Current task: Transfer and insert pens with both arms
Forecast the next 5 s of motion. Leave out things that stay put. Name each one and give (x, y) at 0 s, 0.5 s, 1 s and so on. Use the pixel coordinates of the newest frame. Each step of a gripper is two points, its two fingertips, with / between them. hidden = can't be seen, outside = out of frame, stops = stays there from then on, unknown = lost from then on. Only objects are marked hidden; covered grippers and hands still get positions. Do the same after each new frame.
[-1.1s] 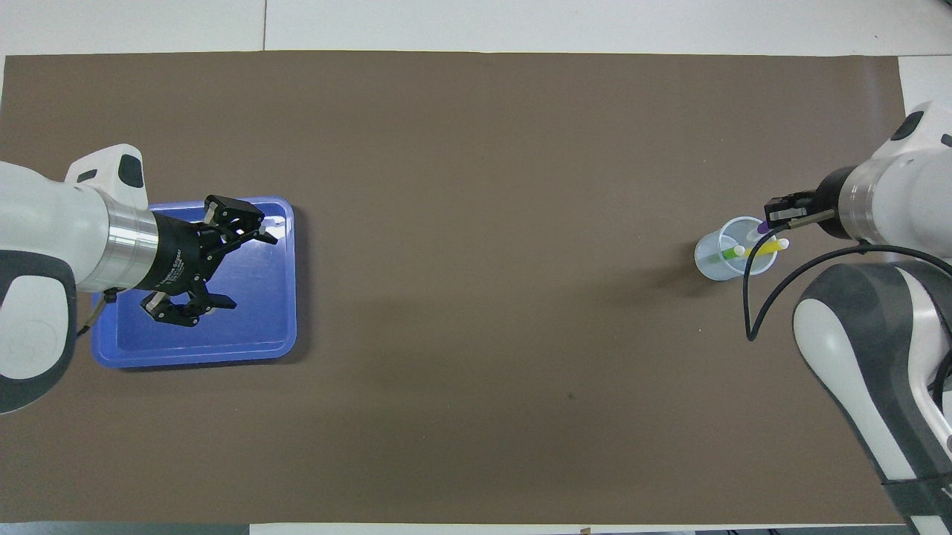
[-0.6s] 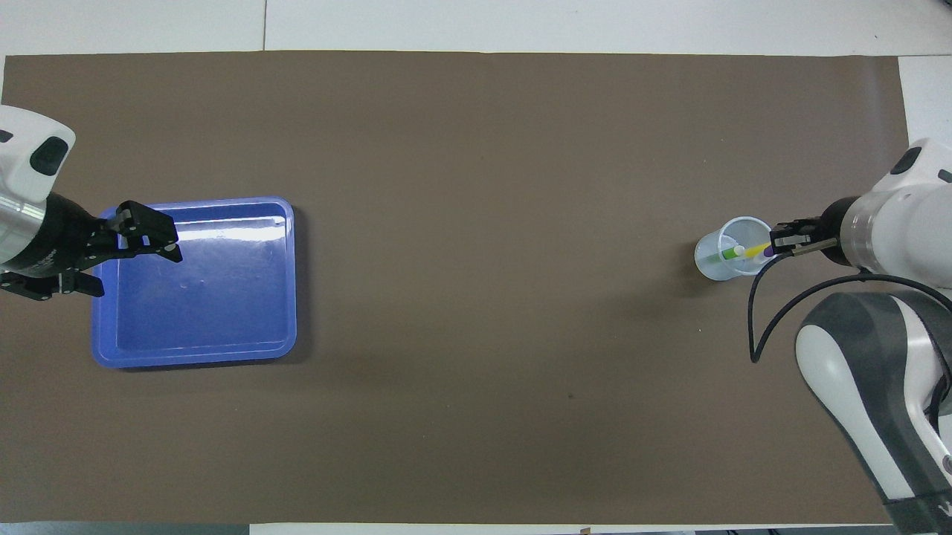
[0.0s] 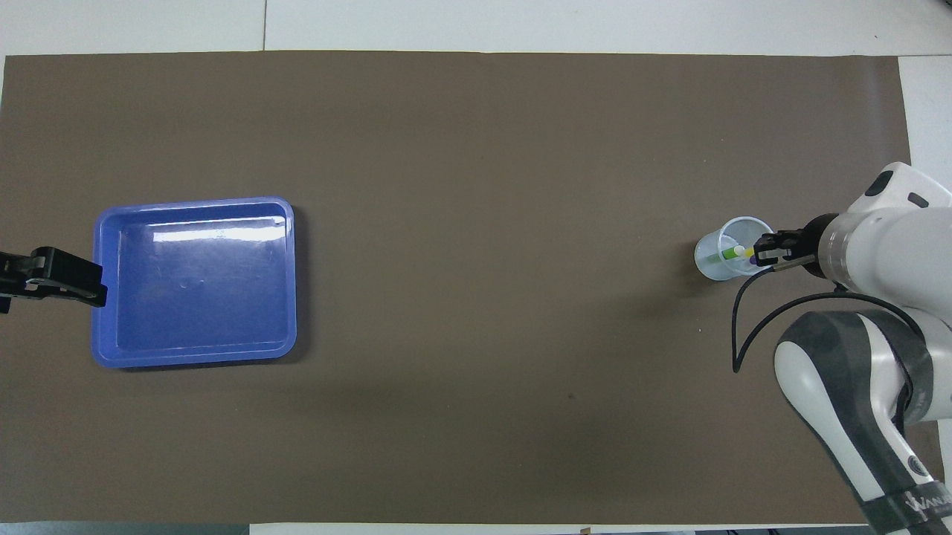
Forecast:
green pen: (726, 256) (726, 256) (725, 257) (735, 254) (752, 246) (749, 243) stops
robot's left gripper: (96, 296)/(5, 303) (91, 272)/(5, 280) (101, 266)/(13, 271) (128, 259)/(45, 263) (115, 255)/(30, 260) stops
robot's right gripper: (780, 235)/(767, 238) (769, 244)/(757, 246) (763, 249)/(751, 251) (755, 248)/(743, 250) (755, 248)/(743, 250) (777, 235)/(731, 243) (820, 212)/(753, 223) (888, 189)/(807, 192) (913, 202)/(826, 198) (928, 215)/(846, 204) (922, 218)/(840, 208)

